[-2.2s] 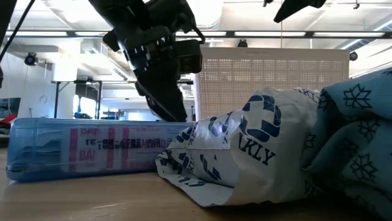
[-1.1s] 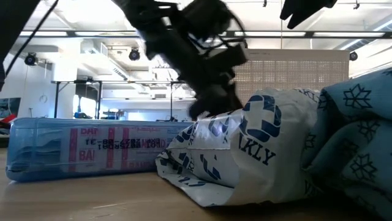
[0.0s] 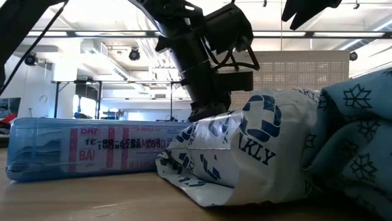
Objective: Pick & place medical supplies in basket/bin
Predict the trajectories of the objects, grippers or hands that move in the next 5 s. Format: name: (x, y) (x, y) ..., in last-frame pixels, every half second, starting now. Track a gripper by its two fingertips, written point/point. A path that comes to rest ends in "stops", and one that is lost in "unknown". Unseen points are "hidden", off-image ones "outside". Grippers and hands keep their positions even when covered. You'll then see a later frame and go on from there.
small white roll: hidden hidden hidden (193, 33) (214, 21) hidden hidden hidden hidden hidden hidden
red bandage roll: hidden hidden hidden hidden hidden hidden hidden hidden hidden (206, 88) (223, 64)
robot's left gripper: (226, 141)/(225, 150) (197, 145)/(197, 152) (183, 104)/(185, 109) (195, 24)/(202, 20) (224, 31)/(229, 20) (204, 24)/(210, 9) (159, 17)/outside (123, 49)/(129, 25) (112, 42)/(113, 17) (112, 41)/(113, 16) (114, 45)/(116, 21)
robot's right gripper: (284, 21)/(292, 29) (283, 21)/(291, 28) outside/(279, 4) outside outside outside (278, 8)/(280, 24) (242, 45)/(240, 62) (221, 124)/(224, 126) (231, 141)/(233, 140) (220, 21)/(224, 23)

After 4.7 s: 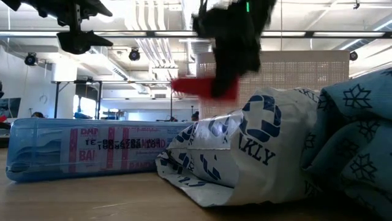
blue Band-Aid box: (105, 149) (105, 149) (105, 149) (105, 149) (105, 149) (105, 149) (105, 149) (105, 149) (105, 149) (84, 147) (70, 147)
white Vakly package: (257, 146) (257, 146) (257, 146) (257, 146) (257, 146) (257, 146) (257, 146) (257, 146) (247, 147) (192, 147) (170, 148)
red bandage roll: (206, 88) (234, 48) hidden hidden hidden hidden hidden hidden hidden hidden hidden
robot's left gripper: (112, 42)/(114, 18) (116, 49)/(119, 25) (121, 43)/(124, 19) (114, 62)/(117, 40) (124, 78)/(123, 60) (144, 71)/(141, 48) (168, 83)/(168, 58) (197, 106)/(202, 86) (195, 127)/(199, 111) (198, 126)/(203, 109) (195, 119)/(199, 101)
robot's right gripper: (216, 99)/(217, 99) (237, 39)/(242, 41) (233, 40)/(245, 46) outside/(248, 16) (295, 25)/(308, 52) outside outside outside (383, 167)/(366, 163) (255, 85)/(260, 98) (244, 85)/(257, 103)

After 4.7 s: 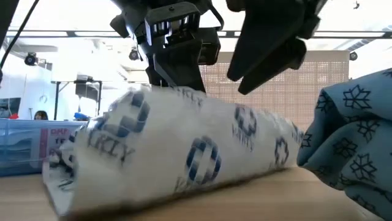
blue Band-Aid box: (76, 147) (66, 147) (56, 146) (47, 146) (43, 146) (40, 146) (38, 146) (38, 146) (37, 146) (35, 146) (34, 146)
white Vakly package: (170, 147) (170, 149) (170, 151) (166, 152) (151, 151) (150, 144) (153, 141) (156, 142) (154, 142) (148, 142) (147, 143)
robot's left gripper: (199, 125)/(203, 108) (194, 105)/(197, 84) (172, 132)/(169, 116) (153, 150)/(147, 137) (149, 144)/(142, 128) (152, 143)/(145, 126) (142, 165)/(133, 153) (142, 169)/(134, 160) (138, 174)/(129, 165) (130, 180)/(121, 173) (130, 179)/(123, 172)
robot's right gripper: (233, 79)/(242, 92) (263, 82)/(280, 107) (261, 54)/(307, 99) (253, 131)/(298, 166) (237, 93)/(280, 134) (247, 111)/(290, 149) (226, 113)/(261, 146) (253, 92)/(297, 132) (242, 119)/(282, 156) (229, 107)/(280, 160) (198, 113)/(243, 171)

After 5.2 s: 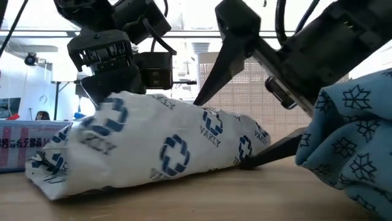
blue Band-Aid box: (34, 146) (34, 146) (34, 146) (34, 146) (34, 146) (34, 146) (34, 146) (47, 147) (77, 148) (96, 146) (115, 143)
white Vakly package: (147, 143) (149, 141) (187, 90) (228, 16) (250, 24) hidden hidden hidden hidden hidden hidden
robot's left gripper: (131, 179)/(124, 171) (137, 174)/(131, 165) (160, 137)/(158, 122) (162, 67)/(166, 56) (131, 49)/(138, 35) (95, 74)/(102, 56) outside outside (9, 160)/(10, 135) (12, 165)/(9, 142) (57, 146)/(59, 126)
robot's right gripper: (198, 121)/(238, 173) (172, 113)/(205, 151) (177, 94)/(194, 114) (230, 7)/(240, 21) (255, 9)/(263, 17) (234, 38)/(248, 51) outside outside (180, 51)/(212, 94) (169, 84)/(212, 127) (150, 110)/(186, 142)

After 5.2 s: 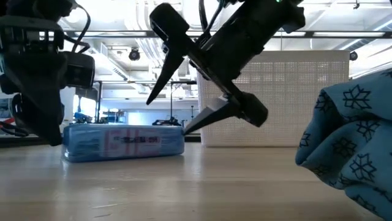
blue Band-Aid box: (123, 142) (122, 142) (121, 142) (121, 142) (122, 143) (126, 143) (125, 142) (120, 135) (119, 121) (148, 128) (168, 142)
robot's left gripper: (60, 141)/(62, 117) outside (42, 125)/(48, 109) (80, 109)/(89, 100) (93, 126)/(96, 124) (101, 131)/(104, 128) (96, 137)/(99, 134) (89, 142)/(92, 140) (87, 143)/(89, 140) (88, 144)/(91, 141) (95, 136)/(98, 133)
robot's right gripper: (150, 104)/(181, 132) (152, 97)/(181, 123) (150, 97)/(185, 130) (149, 96)/(183, 128) (149, 100)/(180, 129) (147, 134)/(179, 161) (150, 127)/(176, 150) (144, 115)/(171, 133) (136, 90)/(163, 109) (100, 36)/(124, 64) (154, 58)/(182, 72)

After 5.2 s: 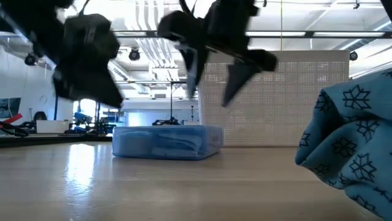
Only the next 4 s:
blue Band-Aid box: (168, 142) (168, 142) (168, 142) (181, 142) (178, 142) (175, 137) (172, 118) (173, 116) (173, 114)
robot's left gripper: (119, 107)/(121, 104) (124, 107)/(125, 104) (131, 120)/(131, 118) (117, 157)/(117, 156) (133, 124)/(135, 123) (140, 151)/(142, 150) stops
robot's right gripper: (191, 96)/(220, 103) (192, 117)/(233, 134) (204, 104)/(239, 125) (208, 129)/(239, 152) (198, 132)/(223, 157) (172, 120)/(199, 144) (183, 72)/(206, 95) (167, 72)/(189, 95) (169, 89)/(190, 108)

